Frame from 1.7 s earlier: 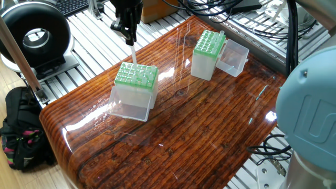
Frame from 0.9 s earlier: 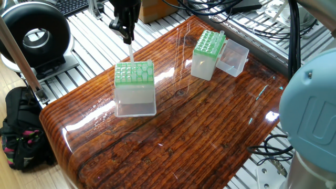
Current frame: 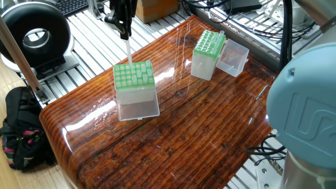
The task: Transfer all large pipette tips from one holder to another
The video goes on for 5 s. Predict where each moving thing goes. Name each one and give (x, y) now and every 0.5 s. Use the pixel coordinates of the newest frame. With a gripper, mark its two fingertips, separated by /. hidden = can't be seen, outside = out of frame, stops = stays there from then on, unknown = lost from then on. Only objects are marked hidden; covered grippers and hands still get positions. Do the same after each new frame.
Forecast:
large clear pipette tip: (129, 53) (123, 49) (116, 45) (113, 44) (112, 44) (112, 44) (122, 49) (158, 40) (170, 37) (171, 37) (206, 29)
gripper: (125, 40)/(126, 38) (125, 37)/(125, 36) (120, 31)/(121, 30) (108, 31)/(109, 31) (120, 33)/(120, 33) (126, 33)/(126, 33) (123, 35)/(123, 34) (156, 22)/(156, 22) (188, 19)/(188, 18) (192, 20)/(192, 20) (209, 15)/(209, 15)

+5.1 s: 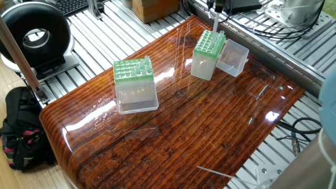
gripper: (214, 14)/(214, 13) (216, 10)/(216, 9) (214, 11)/(214, 10) (213, 14)/(213, 14) (214, 17)/(214, 16) (214, 18)/(214, 17) (214, 19)/(214, 18) (214, 21)/(214, 18) (214, 22)/(214, 16) (214, 21)/(214, 14) (206, 20)/(207, 13)

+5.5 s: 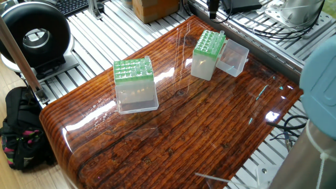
gripper: (196, 22)/(198, 15) (187, 31)/(190, 25) (182, 35)/(185, 29) (182, 34)/(186, 29) (184, 30)/(186, 26) (176, 29)/(178, 23) (146, 45)/(149, 40) (134, 62)/(137, 57) (134, 65)/(136, 58) (126, 66)/(128, 59) (122, 69)/(125, 61)

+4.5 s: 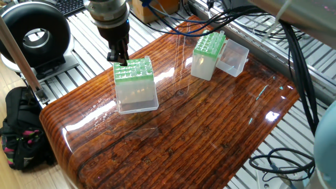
gripper: (124, 66)/(126, 60) (118, 74)/(121, 67) (110, 79)/(114, 72) (114, 69)/(117, 62) (122, 70)/(124, 61) (127, 75)/(128, 66) (129, 79)/(130, 71) (131, 77)/(132, 68) (131, 77)/(132, 68) (132, 77)/(132, 70) (133, 76)/(133, 71)

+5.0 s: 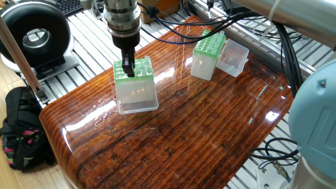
large clear pipette tip: (135, 84) (135, 84) (135, 84) (135, 84) (135, 84) (131, 64) (131, 59) (131, 54) (133, 53) (141, 51) (140, 50)
gripper: (131, 77)/(132, 68) (132, 77)/(132, 70) (133, 76)/(133, 71) (133, 75)/(133, 71) (132, 74)/(132, 70) (130, 68)/(130, 65) (127, 59)/(128, 57) (127, 48)/(127, 46) (128, 41)/(128, 38) (130, 39)/(131, 38) (141, 37)/(142, 35)

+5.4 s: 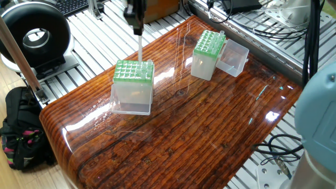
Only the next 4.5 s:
large clear pipette tip: (140, 50) (152, 39) (155, 36) (169, 32) (205, 20) (211, 14) (213, 12) (213, 12) (217, 17) (217, 18)
gripper: (139, 34)/(139, 34) (159, 14)/(159, 13) (178, 4)/(178, 3) (178, 5)/(178, 5) (190, 5)/(190, 4) (204, 5)/(204, 4) (210, 3)/(210, 2) outside (216, 0)/outside (218, 4)/(218, 3)

